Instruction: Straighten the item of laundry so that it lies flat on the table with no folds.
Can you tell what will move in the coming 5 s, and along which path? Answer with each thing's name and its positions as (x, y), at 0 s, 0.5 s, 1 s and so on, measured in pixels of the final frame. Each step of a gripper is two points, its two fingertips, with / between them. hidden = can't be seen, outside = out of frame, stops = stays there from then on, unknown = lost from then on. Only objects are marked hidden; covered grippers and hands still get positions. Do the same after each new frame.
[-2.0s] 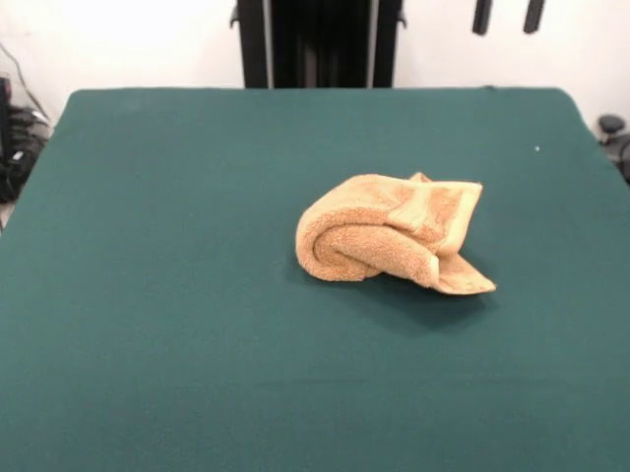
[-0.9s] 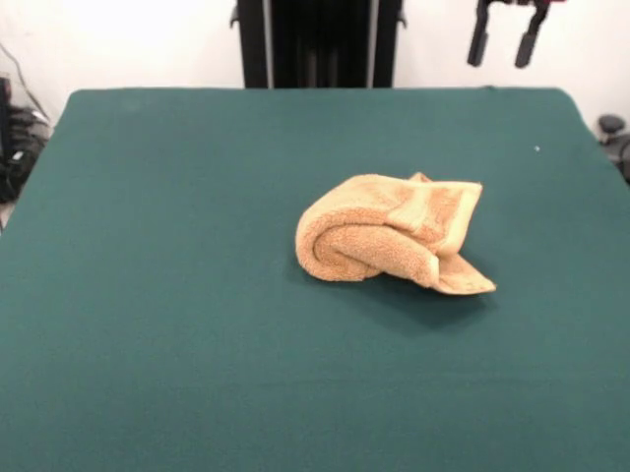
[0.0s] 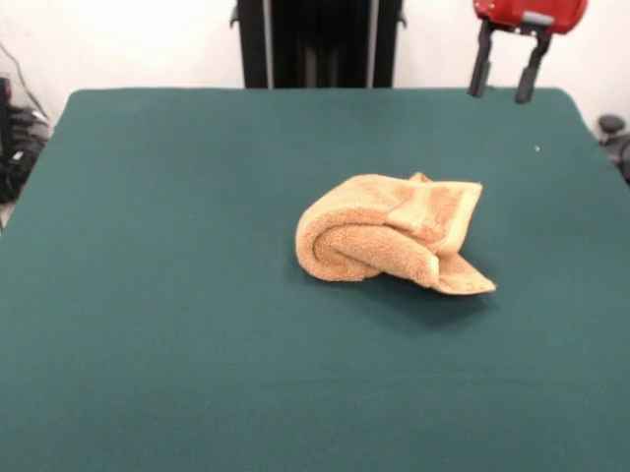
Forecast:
gripper: (515, 105)/(482, 101) (518, 119)/(485, 114) (497, 149)/(465, 142) (480, 172)/(448, 163) (486, 181)/(452, 171) (475, 191)/(440, 182) (490, 215)/(452, 211) (515, 231)/(475, 231) (531, 201)/(497, 203) (526, 164)/(496, 167) (514, 153)/(485, 153)

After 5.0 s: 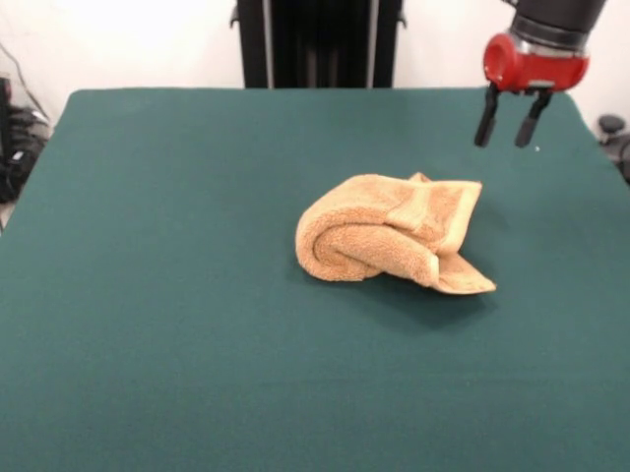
orange towel: (390, 232) (390, 232) (390, 232) (390, 232) (390, 231) (389, 228) (389, 228) (389, 228) (390, 229) (392, 224) (405, 196)
gripper: (514, 152)/(485, 151) (521, 164)/(489, 161) (519, 183)/(485, 179) (508, 218)/(475, 215) (482, 225)/(451, 223) (465, 208)/(436, 206) (465, 210)/(437, 207) (462, 210)/(437, 207) (449, 209)/(449, 209) (453, 197)/(453, 197) (426, 84)/(426, 84)

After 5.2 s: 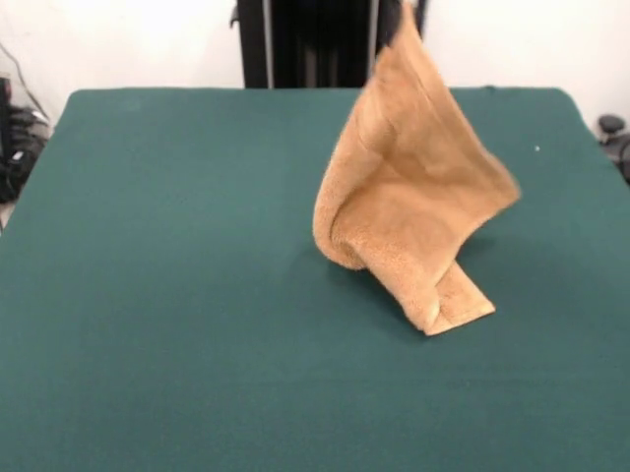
orange towel: (409, 185) (419, 171) (417, 169) (369, 172) (320, 180) (297, 182) (276, 187) (257, 212) (212, 253) (172, 297) (160, 310)
gripper: (399, 47)/(399, 47) (344, 6)/(344, 6) outside (259, 10)/(259, 10) (206, 53)/(206, 53) (177, 58)/(177, 58) (141, 71)/(141, 71) (86, 118)/(86, 118) (66, 133)/(66, 133) (26, 169)/(26, 169) (20, 184)/(20, 184)

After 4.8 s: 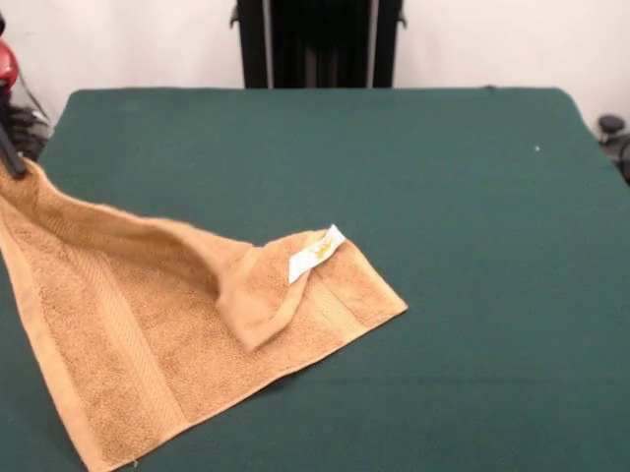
gripper: (18, 184)/(18, 184) (28, 177)/(28, 177) (25, 173)/(25, 173) (24, 170)/(0, 181) (19, 162)/outside (30, 173)/outside (73, 191)/(34, 210) (101, 203)/(61, 225) (88, 212)/(46, 234) (53, 232)/(7, 255) (79, 256)/(36, 281)

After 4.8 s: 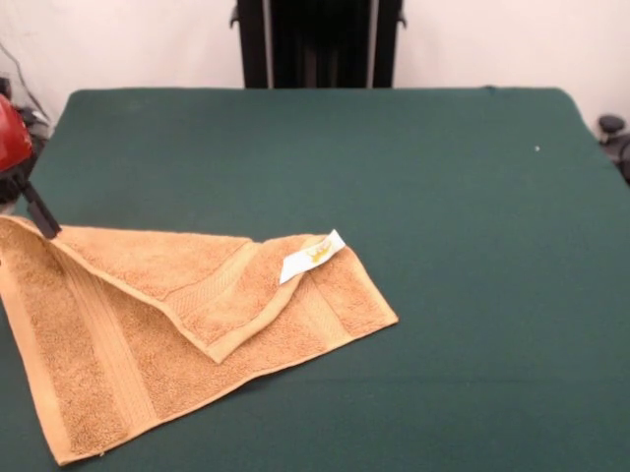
gripper: (52, 240)/(6, 263) (97, 261)/(56, 286) (125, 269)/(88, 294) (153, 230)/(125, 258) (150, 227)/(122, 255) (168, 229)/(143, 258) (170, 224)/(147, 255) (154, 184)/(134, 218) (154, 162)/(136, 199) (179, 167)/(164, 203) (189, 180)/(174, 215)

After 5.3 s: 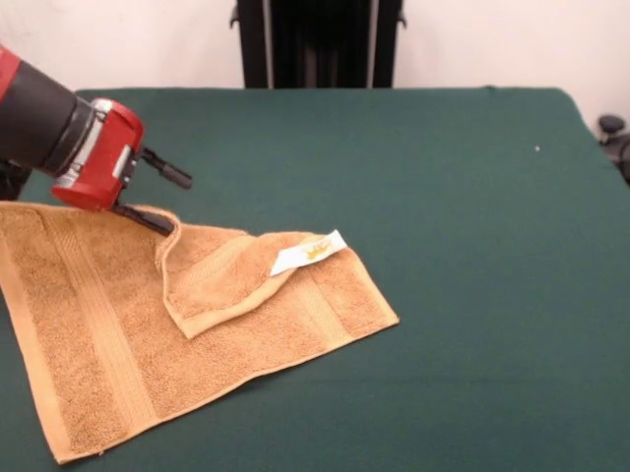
gripper: (189, 193)/(175, 226) (170, 203)/(157, 234) (136, 188)/(120, 219) (126, 169)/(109, 201) (125, 169)/(108, 200) (107, 190)/(87, 219) (97, 222)/(68, 251) (128, 223)/(100, 254) (161, 247)/(135, 278) (177, 261)/(152, 291) (189, 265)/(163, 296)

